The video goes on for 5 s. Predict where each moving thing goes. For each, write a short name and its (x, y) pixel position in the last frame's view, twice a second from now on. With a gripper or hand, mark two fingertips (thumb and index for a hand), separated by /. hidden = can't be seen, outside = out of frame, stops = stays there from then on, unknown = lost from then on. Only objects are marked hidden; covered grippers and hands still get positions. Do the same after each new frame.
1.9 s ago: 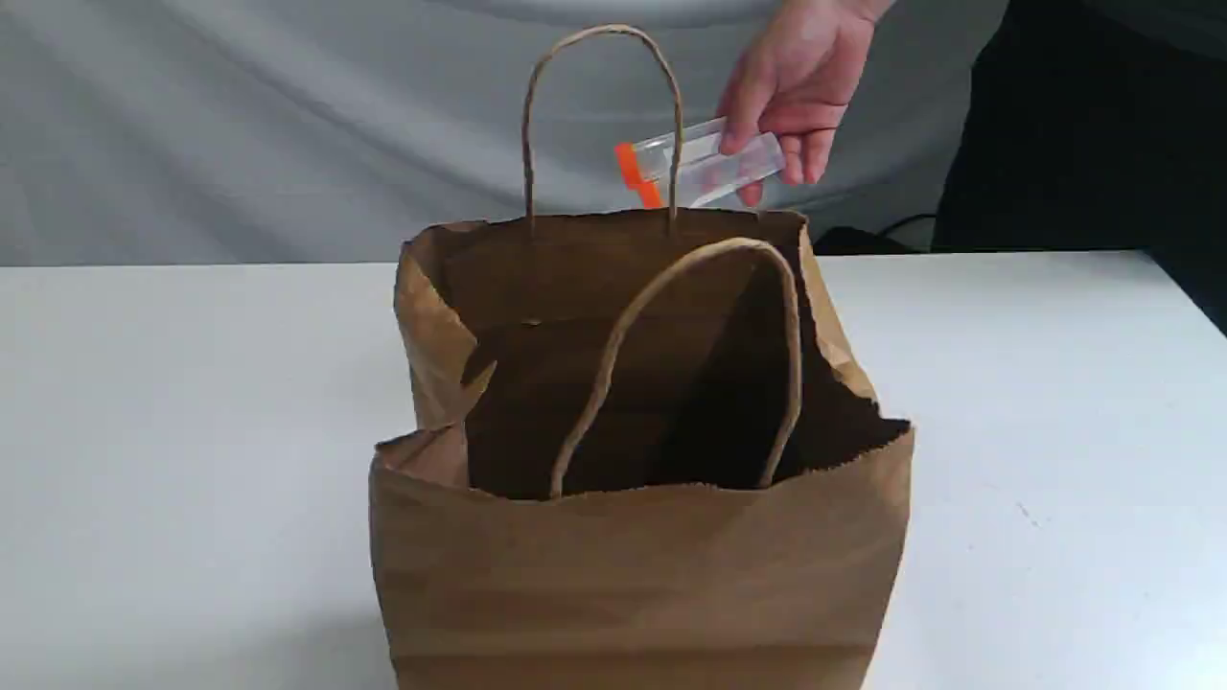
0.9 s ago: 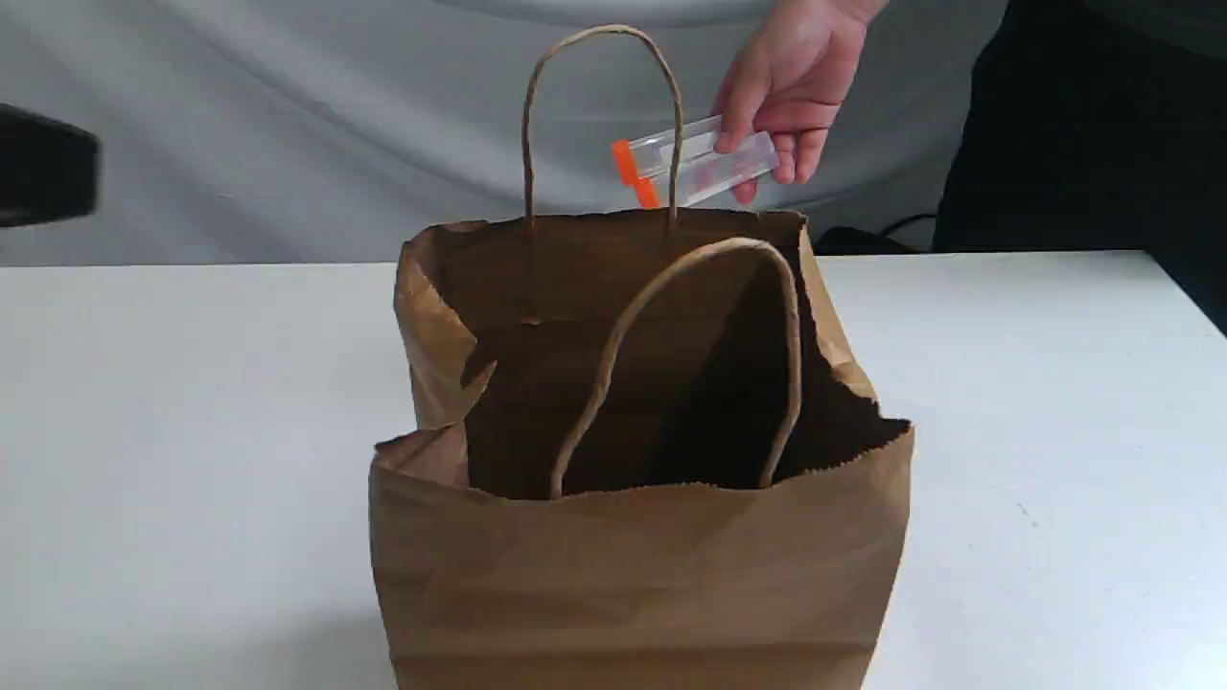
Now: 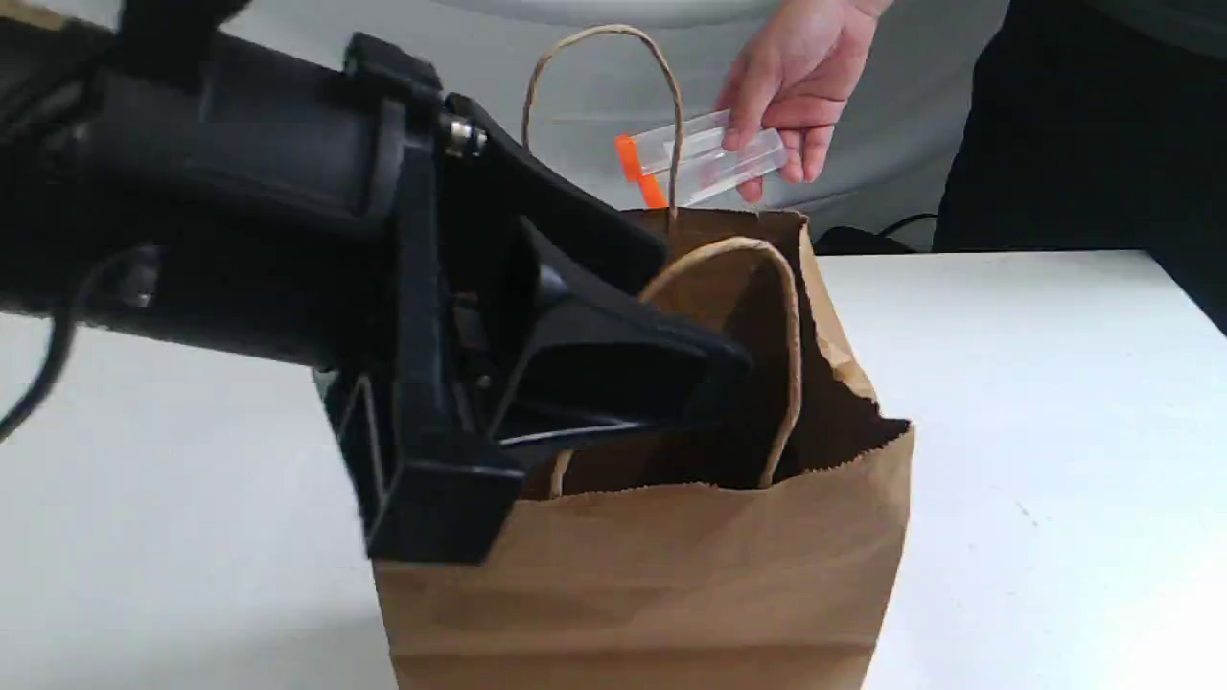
brown paper bag: (640, 479) (638, 475) (640, 475) (640, 475) (640, 476) (639, 477) (635, 474) (624, 472) (576, 474) (470, 470) (449, 461)
clear tube with orange cap: (686, 142) (688, 136) (692, 140) (695, 143) (692, 139) (681, 129) (678, 119) (677, 111) hidden (648, 27) hidden
clear tube with orange cap: (713, 171) (717, 167) (722, 169) (724, 171) (718, 168) (706, 161) (705, 153) (706, 146) hidden (671, 56) hidden
left gripper: (661, 253)/(746, 370) (698, 314)/(723, 332) (700, 312)/(725, 329) (702, 310)/(727, 328) (702, 313)/(727, 331) (703, 321)/(728, 338) (704, 324)/(729, 341) (709, 314)/(733, 331) (747, 227)/(770, 243) (774, 150)/(796, 165) (768, 112)/(790, 128)
right gripper: outside outside outside outside outside (717, 207)/(698, 190) (702, 236)/(689, 218) (683, 268)/(676, 249) (661, 266)/(655, 247) (629, 261)/(621, 241) (608, 263)/(602, 244)
human hand: (734, 144)/(752, 195) (738, 140)/(755, 194) (742, 142)/(760, 196) (744, 145)/(762, 198) (739, 142)/(757, 195) (727, 129)/(746, 183) (727, 117)/(746, 172) (727, 106)/(747, 160) (719, 97)/(740, 142) (661, 15)/(702, 77) outside

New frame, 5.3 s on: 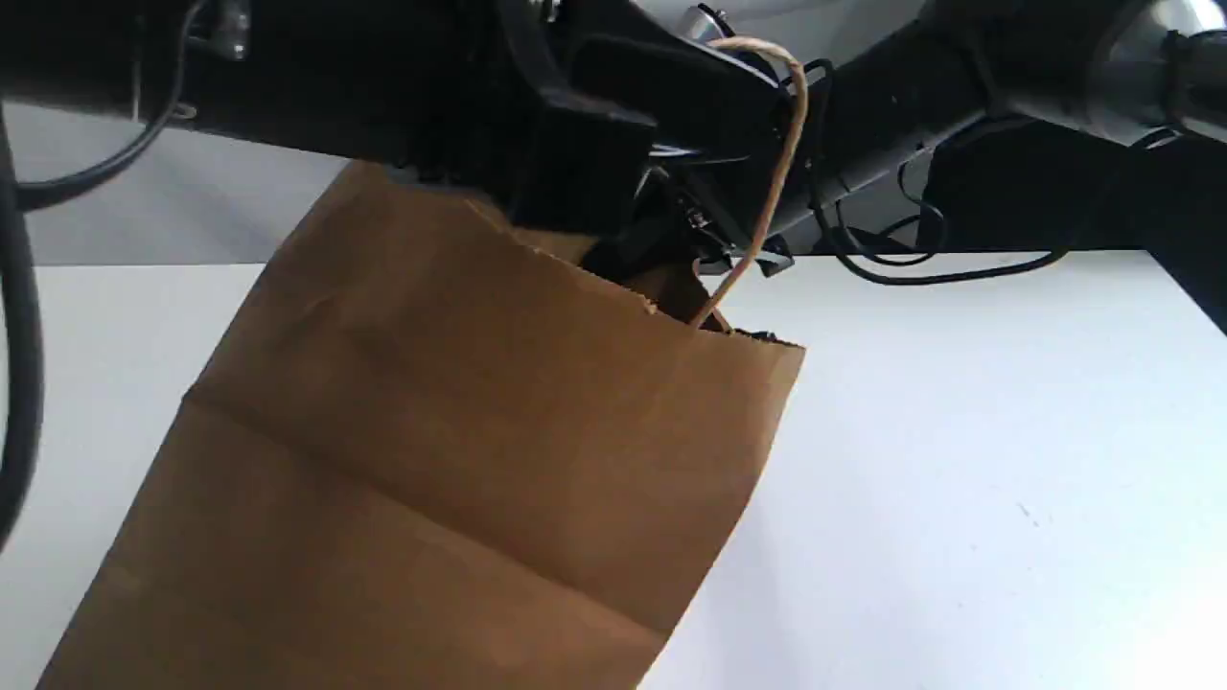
brown paper bag: (437, 456) (501, 446) (571, 412) (570, 435) (565, 443) stops
left gripper: (765, 90)/(786, 105) (698, 146)/(719, 163) (652, 232)/(675, 251) (630, 302)/(654, 321) (628, 295)/(653, 315) (625, 289)/(652, 309) (525, 279)/(587, 327) (249, 243)/(280, 281) outside outside outside
right gripper: (596, 264)/(591, 245) (622, 248)/(616, 230) (657, 220)/(649, 202) (661, 241)/(652, 222) (651, 239)/(641, 219) (640, 238)/(631, 217) (661, 216)/(646, 195) outside outside outside outside

